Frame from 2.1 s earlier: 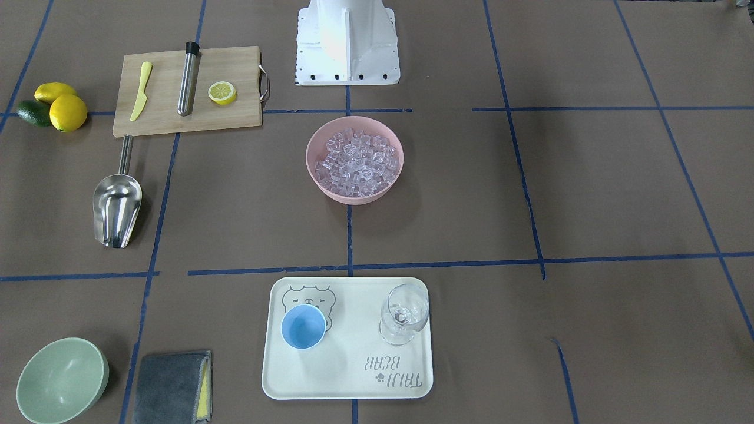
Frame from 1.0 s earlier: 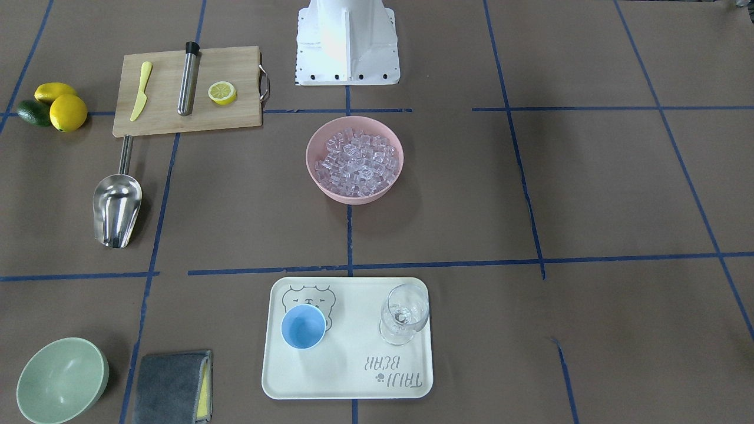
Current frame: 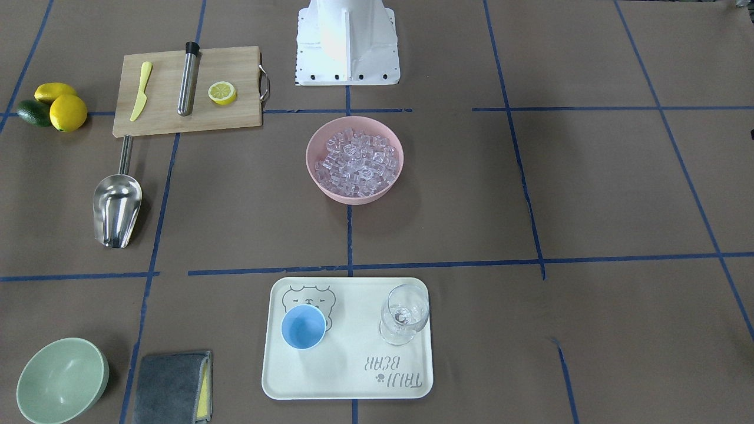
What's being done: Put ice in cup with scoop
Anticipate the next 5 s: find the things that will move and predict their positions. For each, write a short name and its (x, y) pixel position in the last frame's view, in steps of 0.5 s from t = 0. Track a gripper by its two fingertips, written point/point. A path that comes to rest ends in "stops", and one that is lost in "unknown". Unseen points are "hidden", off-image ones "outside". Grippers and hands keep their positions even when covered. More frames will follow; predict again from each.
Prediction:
robot's left gripper: outside/(753, 130) (690, 173)/(651, 142) (591, 176)/(570, 138) (508, 173)/(500, 136) (444, 179)/(441, 145) (421, 178)/(421, 145) (422, 184)/(419, 151) stops
robot's right gripper: outside outside outside outside (38, 159)/outside (81, 141)/(34, 149) (113, 133)/(68, 139) (131, 140)/(88, 144) (140, 145)/(98, 147) (146, 150)/(105, 151) (148, 152)/(107, 153)

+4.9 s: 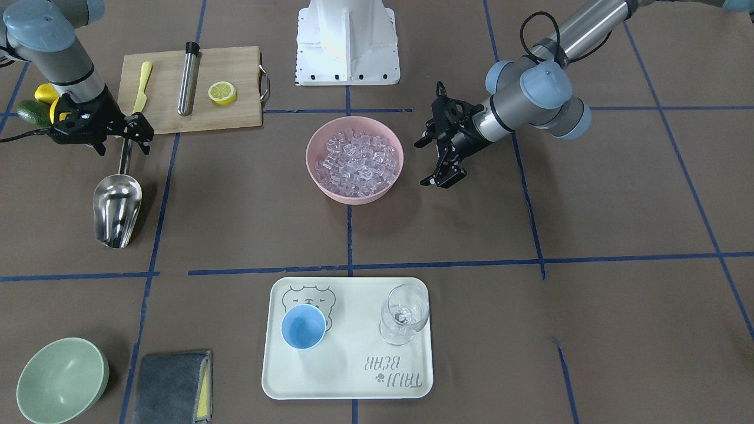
metal scoop: (118, 203) (121, 202) (124, 202) (132, 198) (153, 184) (188, 170) (247, 157) (285, 140) (297, 118) (303, 115) (306, 117)
robot's right gripper: (147, 152)/(107, 153) (153, 154)/(115, 155) (148, 156)/(125, 158) (144, 154)/(134, 155) (148, 140)/(138, 142) (188, 126)/(179, 130) (237, 119)/(228, 124) (262, 98)/(254, 103) (255, 75)/(247, 80) (250, 66)/(243, 73) (261, 65)/(254, 71)

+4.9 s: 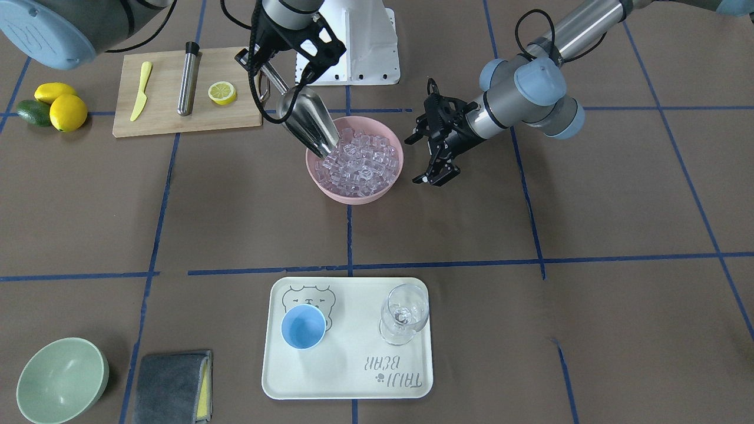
metal scoop: (306, 117) (306, 117) (306, 117) (306, 118) (315, 126) (323, 133) (324, 137) (326, 140) (328, 144) (328, 153) (329, 154)
robot's right gripper: (259, 65)/(252, 71) (274, 69)/(267, 76) (267, 69)/(261, 77) (266, 72)/(260, 80) (274, 78)/(268, 86) (284, 89)/(278, 97) (290, 96)/(284, 103) (287, 108)/(282, 116) (276, 117)/(271, 125) (272, 124)/(267, 131) (275, 127)/(271, 135)

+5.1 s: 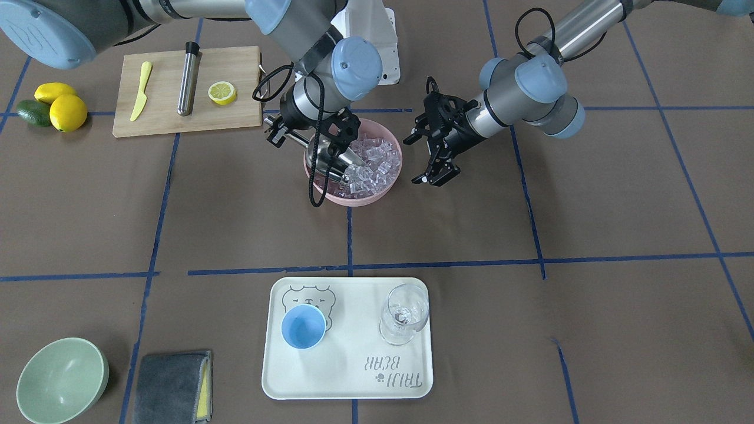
metal scoop: (329, 154) (330, 155) (332, 156) (333, 157) (335, 156) (336, 156) (337, 155) (335, 151) (333, 147) (312, 165) (287, 189)
clear ice cubes: (353, 167) (353, 168) (352, 168) (351, 168) (351, 167) (351, 167) (351, 165) (349, 162) (346, 158) (325, 176) (299, 202)
robot's right gripper: (275, 128)/(271, 135) (271, 129)/(267, 137) (273, 134)/(269, 141) (277, 137)/(273, 144) (278, 136)/(274, 143) (277, 135)/(272, 143) (279, 133)/(274, 141) (281, 129)/(276, 137) (279, 126)/(274, 134) (270, 130)/(264, 137) (246, 150)/(239, 158)

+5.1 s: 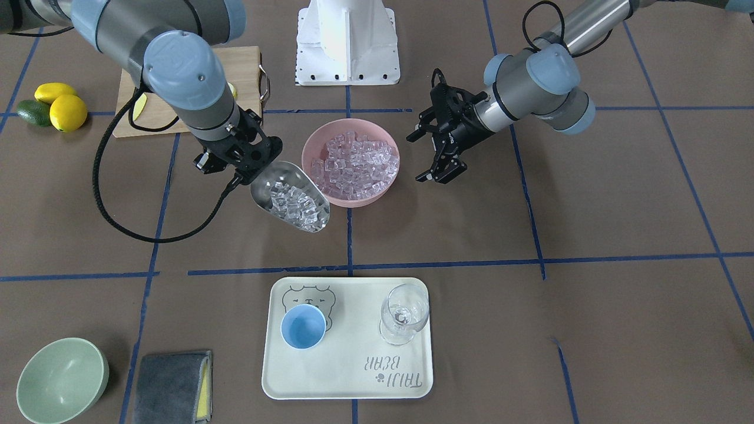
metal scoop: (284, 192) (279, 236) (273, 279) (270, 298) (268, 296) (263, 294) (254, 291) (245, 288) (242, 287) (224, 282) (190, 272)
clear ice cubes: (296, 205) (289, 247) (281, 289) (280, 309) (284, 310) (289, 313) (295, 318) (301, 324) stops
robot's right gripper: (244, 155)/(236, 162) (234, 205)/(225, 212) (228, 234)/(219, 241) (217, 230)/(207, 238) (207, 223)/(197, 231) (198, 222)/(189, 230) (184, 219)/(174, 228) (175, 217)/(165, 226) (172, 217)/(162, 227) (167, 218)/(157, 228) (154, 214)/(143, 223)

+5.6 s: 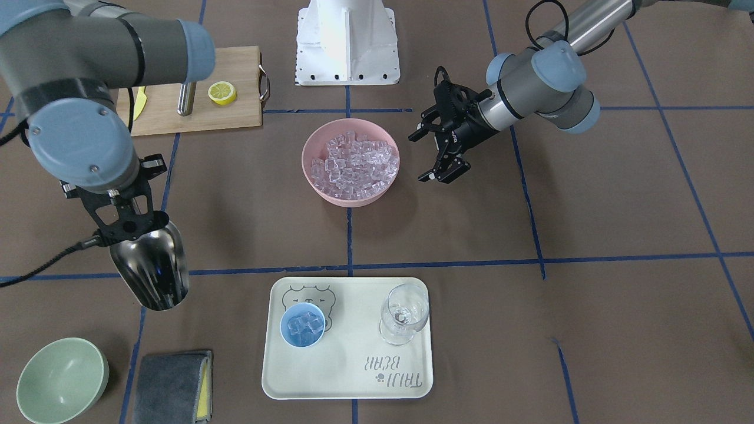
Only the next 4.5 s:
metal scoop: (148, 259) (100, 229) (110, 211) (119, 201) (122, 197) stops
robot's left gripper: (420, 180)/(410, 143) (424, 183)/(414, 145) (450, 201)/(435, 163) (499, 226)/(475, 189) (519, 231)/(491, 194) (522, 231)/(494, 194) (524, 232)/(495, 195) (532, 234)/(502, 198) (592, 240)/(553, 208) (697, 228)/(647, 207)
robot's right gripper: (132, 181)/(119, 185) (117, 165)/(105, 167) (142, 160)/(132, 160) (152, 147)/(143, 147) (151, 145)/(141, 145) (152, 145)/(143, 145) (153, 145)/(143, 145) (163, 144)/(131, 143) (146, 151)/(105, 149) (64, 179)/(20, 176)

